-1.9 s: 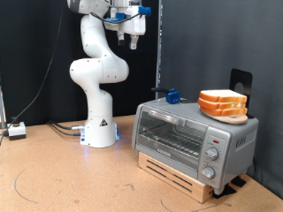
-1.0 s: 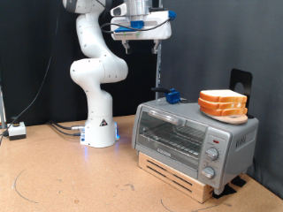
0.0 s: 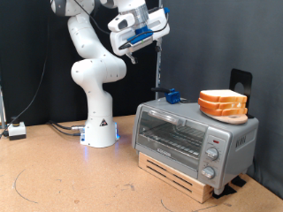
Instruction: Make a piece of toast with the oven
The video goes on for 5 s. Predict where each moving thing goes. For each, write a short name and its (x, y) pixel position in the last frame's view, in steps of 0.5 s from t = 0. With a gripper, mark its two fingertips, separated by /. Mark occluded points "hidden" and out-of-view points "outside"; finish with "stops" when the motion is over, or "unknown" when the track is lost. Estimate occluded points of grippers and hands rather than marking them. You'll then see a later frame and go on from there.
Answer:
glass oven door with gray handle: (169, 138) (169, 138) (169, 138) (169, 138) (169, 138) (169, 138) (168, 139) (166, 140) (163, 144) (160, 148) (158, 150)
gripper: (137, 63)/(157, 53) (138, 69)/(157, 58) (138, 85)/(157, 74) (140, 90)/(159, 78) (139, 107)/(158, 96) (138, 112)/(156, 100) (136, 120)/(154, 109) (128, 125)/(148, 115) (120, 130)/(141, 121) (109, 138)/(132, 130) (109, 148)/(132, 139)

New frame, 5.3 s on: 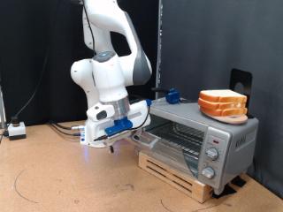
glass oven door with gray handle: (159, 149) (159, 148) (159, 148) (156, 153) (153, 158) (150, 165) (148, 171) (147, 173) (147, 175) stops
gripper: (113, 151)/(136, 142) (119, 150)/(141, 140) (119, 149)/(141, 139) (116, 150)/(140, 141) (108, 158)/(133, 151) (98, 170)/(124, 165) (93, 185)/(118, 181) (80, 190)/(106, 188) (71, 182)/(97, 177) (93, 167)/(116, 154) (102, 144)/(122, 127)

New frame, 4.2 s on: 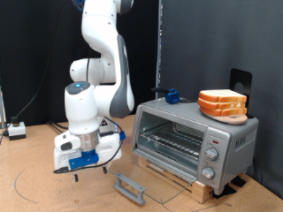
gripper: (78, 179)/(103, 173) (98, 157)/(120, 142) (103, 136)/(123, 119) (116, 125)/(133, 106) (139, 101)/(142, 81) (152, 84)/(148, 66) (157, 64)/(146, 51) (155, 59)/(142, 50) (158, 56)/(144, 52) (158, 63)/(147, 60) (161, 64)/(151, 60)

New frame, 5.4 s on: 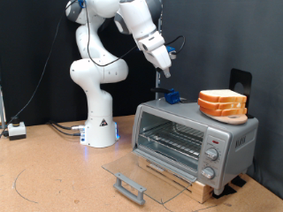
gripper: (167, 76)/(160, 71) (173, 83)/(165, 79) (173, 92)/(163, 87) (176, 98)/(166, 93) (179, 101)/(168, 96) (178, 100)/(171, 96) (178, 100)/(172, 97) (176, 99)/(170, 97) (173, 101)/(168, 98) (172, 101)/(167, 98) (174, 102)/(165, 97)

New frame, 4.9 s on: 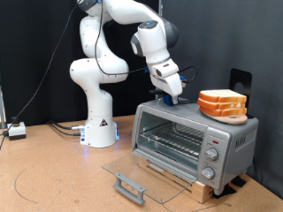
black-handled fork with blue grip block: (171, 98) (171, 98) (171, 98) (171, 98) (171, 98) (171, 97) (165, 94) (160, 90) (152, 88) (140, 86) (145, 76)
gripper: (174, 102)/(165, 97) (174, 102)/(165, 95) (175, 101)/(165, 95) (175, 102)/(165, 96) (175, 100)/(167, 96) (173, 99)/(168, 97) (173, 90)/(168, 87) (170, 90)/(167, 88) (150, 91)/(149, 89) (135, 92)/(134, 89) (146, 77)/(144, 76)

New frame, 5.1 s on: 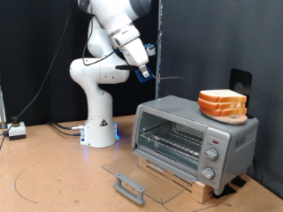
black-handled fork with blue grip block: (147, 74) (150, 80) (154, 84) (160, 85) (163, 87) (165, 89) (168, 90) (170, 90) (173, 89) (177, 87) (182, 89)
gripper: (146, 76)/(144, 76) (150, 83)/(146, 81) (152, 88)/(148, 86) (161, 87)/(157, 85) (162, 90)/(158, 88) (165, 91)/(162, 89) (167, 93)/(164, 90) (170, 94)/(166, 91) (172, 93)/(168, 90) (177, 91)/(172, 88) (181, 92)/(177, 89)

